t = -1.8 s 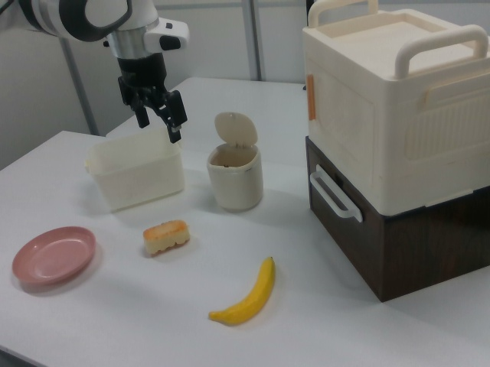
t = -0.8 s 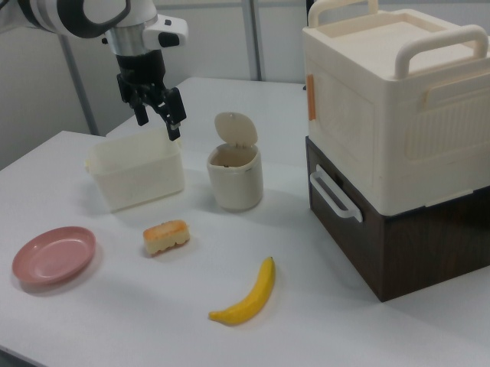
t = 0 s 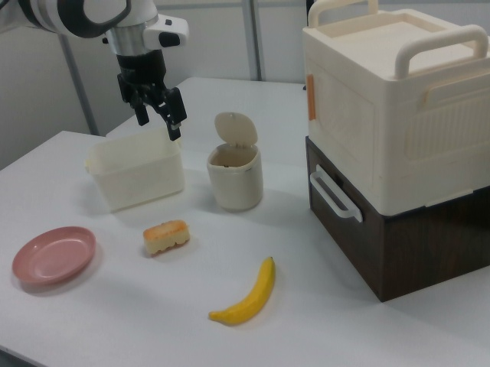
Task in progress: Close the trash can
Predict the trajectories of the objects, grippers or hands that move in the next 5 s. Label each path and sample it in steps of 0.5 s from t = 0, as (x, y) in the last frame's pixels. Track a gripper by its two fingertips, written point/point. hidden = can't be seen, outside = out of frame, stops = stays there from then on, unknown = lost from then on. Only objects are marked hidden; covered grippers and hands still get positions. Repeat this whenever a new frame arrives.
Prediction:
gripper: (175, 137)/(147, 124) (175, 137)/(147, 124) (176, 137)/(147, 124) (176, 138)/(148, 125) (188, 150)/(169, 141) (195, 144)/(195, 144) (212, 126)/(212, 126) (225, 114)/(225, 113) (233, 103)/(233, 103) (234, 103)/(234, 103) (237, 116)/(237, 116)

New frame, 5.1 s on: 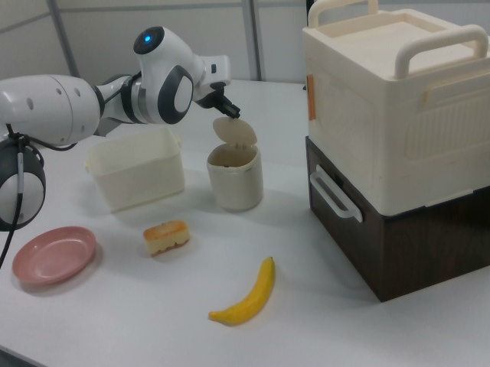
small white lidded trash can: (235, 167) (235, 169) (235, 172) (235, 176) stops
gripper: (238, 117)/(237, 117) (240, 124)/(239, 124) (235, 130)/(235, 130) (239, 148)/(238, 148) (238, 162)/(237, 162) (237, 163)/(236, 163) (236, 164)/(236, 164) (231, 151)/(230, 151) (220, 138)/(220, 138) (193, 134)/(193, 134) (169, 139)/(169, 139)

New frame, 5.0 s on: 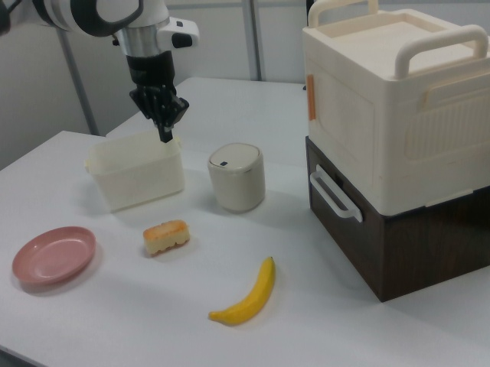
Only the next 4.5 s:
gripper: (168, 140)/(168, 140) (158, 135)/(158, 135) (156, 131)/(156, 131) (162, 125)/(162, 125) (175, 129)/(153, 119) (184, 130)/(144, 123) (181, 133)/(144, 123) (177, 132)/(151, 116) (183, 128)/(158, 111) (183, 129)/(157, 112)

